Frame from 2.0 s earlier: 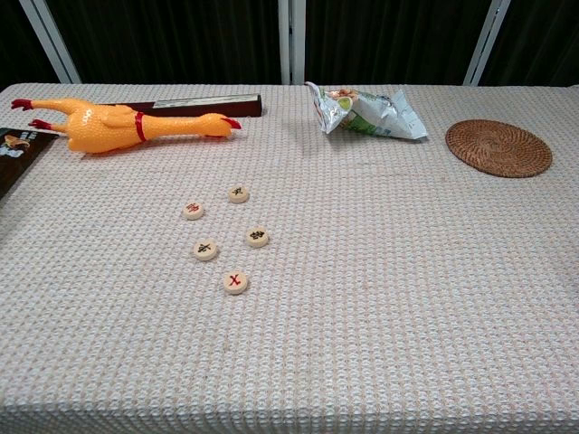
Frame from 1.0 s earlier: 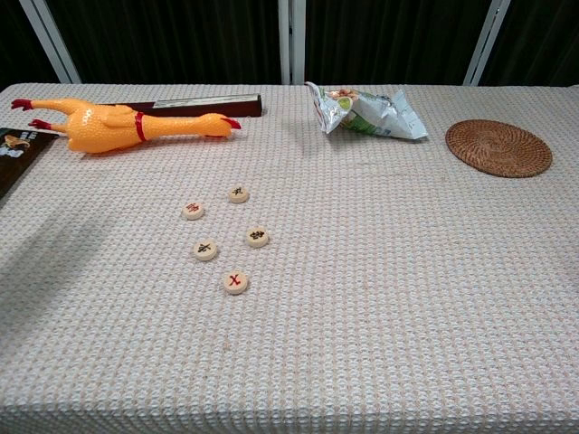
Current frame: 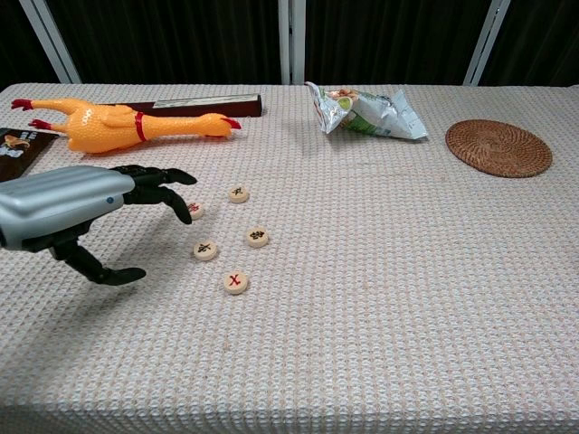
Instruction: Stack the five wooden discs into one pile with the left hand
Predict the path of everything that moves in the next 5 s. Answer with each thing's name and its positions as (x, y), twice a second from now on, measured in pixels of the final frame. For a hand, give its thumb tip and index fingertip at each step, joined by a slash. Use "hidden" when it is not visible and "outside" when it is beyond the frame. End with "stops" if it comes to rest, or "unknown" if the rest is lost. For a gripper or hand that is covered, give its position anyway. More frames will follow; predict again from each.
wooden disc with black character: (205, 250) (205, 250) (205, 250) (203, 252) (201, 251) (185, 206) (191, 204) stops
five-fingered robot hand: (144, 273)/(189, 222) (181, 269)/(214, 233) (188, 266)/(213, 238) (194, 264)/(210, 242) (194, 261)/(207, 240) (178, 216)/(190, 195) (185, 212)/(195, 193) (187, 214)/(196, 195) (187, 214)/(200, 192) (200, 221)/(219, 194) (239, 241)/(261, 213)

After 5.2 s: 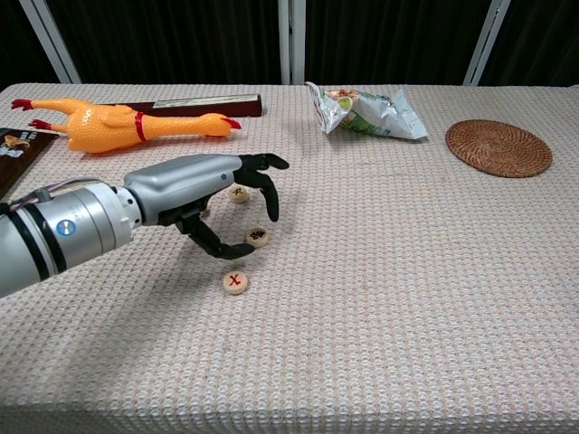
wooden disc with dense black character: (257, 237) (257, 237) (256, 239) (253, 234) (224, 208) (199, 194) (195, 199) stops
five-fingered robot hand: (252, 248)/(275, 220) (247, 247)/(267, 221) (246, 250)/(259, 228) (245, 244)/(254, 223) (218, 218)/(225, 197) (193, 204)/(199, 184) (189, 209)/(195, 189) (187, 210)/(195, 190) (188, 208)/(203, 182) (203, 205)/(225, 171) (234, 204)/(251, 174)

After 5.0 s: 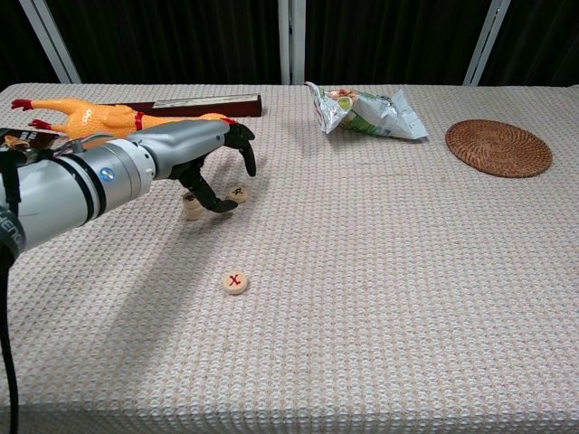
wooden disc with black character: (238, 194) (238, 194) (238, 195) (236, 196) (232, 191) (212, 178) (185, 184) (189, 190) stops
five-fingered robot hand: (236, 204)/(252, 175) (232, 205)/(243, 182) (236, 206)/(245, 186) (238, 205)/(243, 188) (235, 199)/(240, 183) (214, 187)/(219, 169) (187, 193)/(193, 175) (191, 200)/(197, 182) (193, 202)/(201, 182) (187, 197)/(200, 172) (179, 195)/(195, 170)

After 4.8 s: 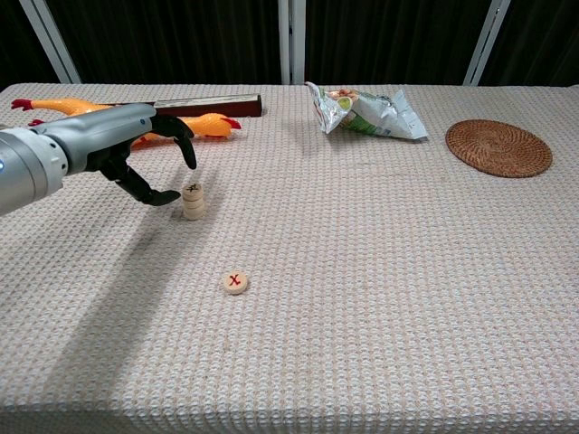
wooden disc with red X: (235, 282) (235, 282) (235, 282) (235, 282) (235, 282) (235, 282) (235, 282) (235, 282) (235, 282) (234, 281) (223, 265)
five-fingered robot hand: (178, 194)/(193, 167) (180, 197)/(199, 174) (180, 202)/(199, 182) (181, 203)/(200, 177) (184, 204)/(209, 152) (185, 265)/(210, 217) (204, 296)/(228, 251) (223, 300)/(244, 260) (228, 295)/(242, 265) (229, 294)/(239, 269) (219, 279)/(229, 252)

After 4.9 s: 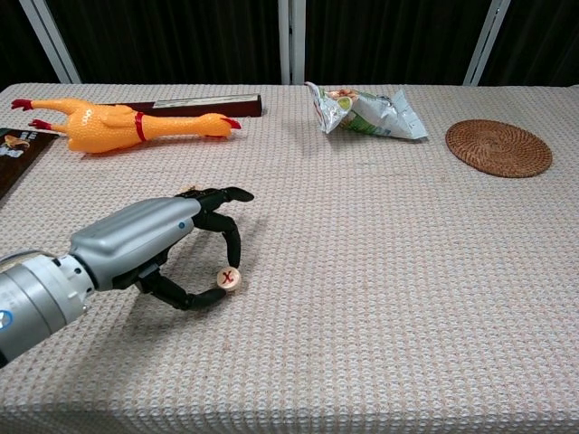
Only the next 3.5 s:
wooden disc with red X: (229, 278) (200, 211) (195, 179) (200, 178) (195, 182) (192, 186) stops
five-fingered robot hand: (224, 292)/(234, 266) (196, 226)/(205, 199) (192, 192)/(200, 167) (197, 189)/(204, 168) (192, 192)/(199, 172) (189, 196)/(194, 175) stops

